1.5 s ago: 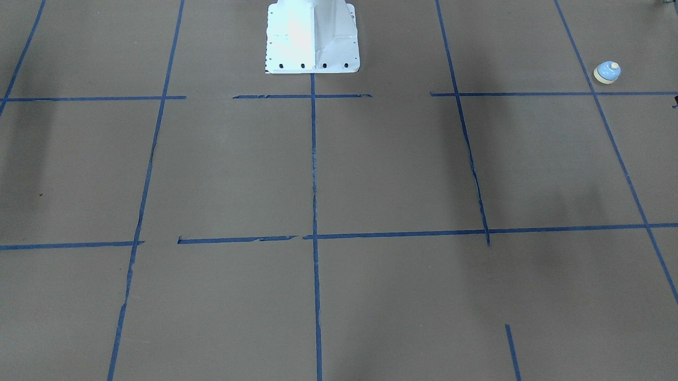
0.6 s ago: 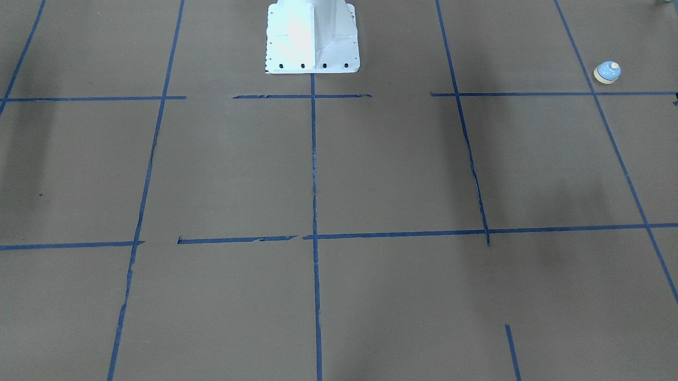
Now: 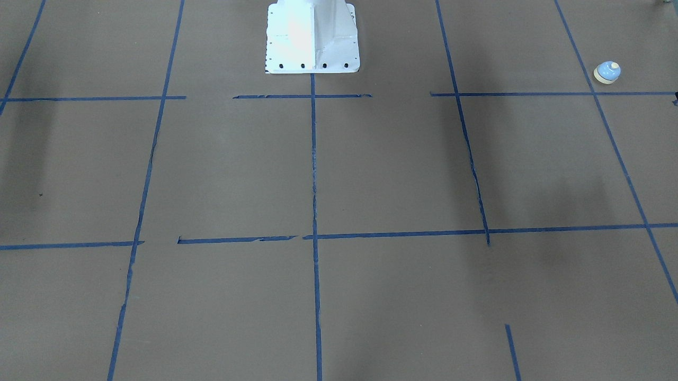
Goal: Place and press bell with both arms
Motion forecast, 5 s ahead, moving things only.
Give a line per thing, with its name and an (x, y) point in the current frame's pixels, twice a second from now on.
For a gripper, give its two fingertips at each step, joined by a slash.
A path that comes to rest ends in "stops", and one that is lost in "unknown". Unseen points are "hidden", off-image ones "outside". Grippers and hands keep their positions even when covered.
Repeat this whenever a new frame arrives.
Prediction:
small light-blue bell: (607, 72) (607, 72) (607, 72) (607, 72) (607, 72) (607, 72) (607, 72) (591, 80) (549, 102) (507, 124) (455, 150)
robot's left gripper: outside/(673, 100) (669, 98)/(634, 94) (657, 83)/(628, 83) (631, 81)/(602, 79) (626, 79)/(597, 77) (625, 78)/(596, 76) (621, 78)/(597, 76) (606, 80)/(588, 76) (582, 89)/(564, 84) (533, 123)/(515, 117) (462, 164)/(440, 160)

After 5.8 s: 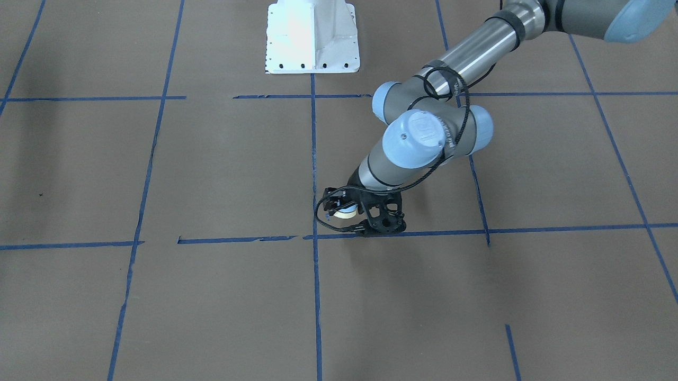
small light-blue bell: (344, 206) (332, 204) (319, 202) (312, 201) stops
robot's left gripper: (360, 210)/(334, 211) (324, 199)/(298, 203) (322, 193)/(297, 198) (323, 194)/(299, 199) (332, 197)/(297, 205) (353, 195)/(314, 202) (419, 179)/(381, 181) (474, 169)/(437, 168) (516, 159)/(477, 157) (534, 154)/(494, 152) (535, 153)/(495, 151)
robot's right gripper: outside outside outside outside outside outside (59, 150)/(13, 154) (213, 153)/(172, 153) (280, 176)/(262, 174) (303, 193)/(303, 193) (308, 194)/(308, 194)

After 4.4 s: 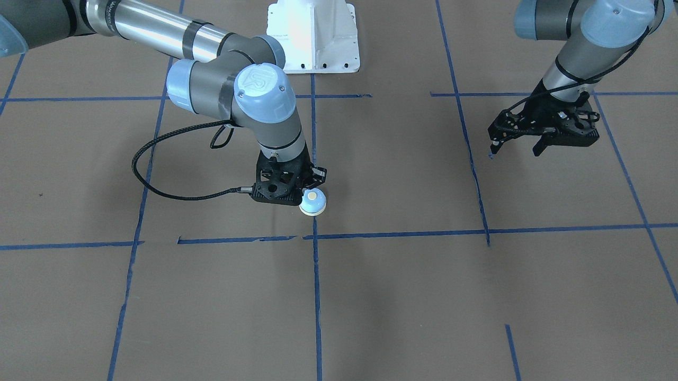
robot's left gripper: (533, 154)/(494, 152) (535, 154)/(495, 152) (534, 153)/(495, 150) (538, 146)/(499, 143) (539, 144)/(499, 142) (542, 143)/(503, 141) (567, 127)/(527, 123) (665, 119)/(625, 109) outside outside outside
robot's right gripper: (300, 192)/(300, 192) (307, 195)/(307, 195) (309, 195)/(309, 195) (314, 196)/(314, 196) (315, 192)/(315, 192) (222, 165)/(222, 165) (68, 156)/(61, 157) outside outside outside outside

